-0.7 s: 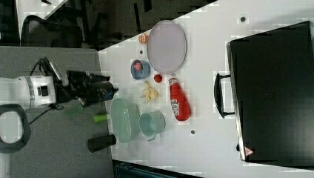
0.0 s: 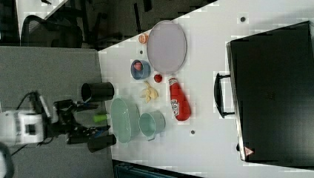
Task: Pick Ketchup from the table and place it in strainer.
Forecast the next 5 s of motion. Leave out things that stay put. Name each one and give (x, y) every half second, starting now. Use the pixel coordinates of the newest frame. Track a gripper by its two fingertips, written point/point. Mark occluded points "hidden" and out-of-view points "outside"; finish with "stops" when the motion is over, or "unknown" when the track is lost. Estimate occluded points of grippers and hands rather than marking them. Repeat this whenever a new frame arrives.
red ketchup bottle: (179, 100) (179, 100) (179, 100) (179, 100) (179, 100) (180, 100) (172, 100) (150, 102) (129, 103) (120, 109) (113, 116)
black robot gripper: (98, 106)/(110, 127) (121, 105)/(131, 117) (144, 103)/(152, 107) (162, 103)/(170, 102) (172, 104)/(182, 103) (178, 105)/(187, 104) (173, 106)/(182, 105) (154, 107)/(161, 107) (134, 109)/(141, 108) (125, 115)/(131, 115) (118, 122)/(122, 122)

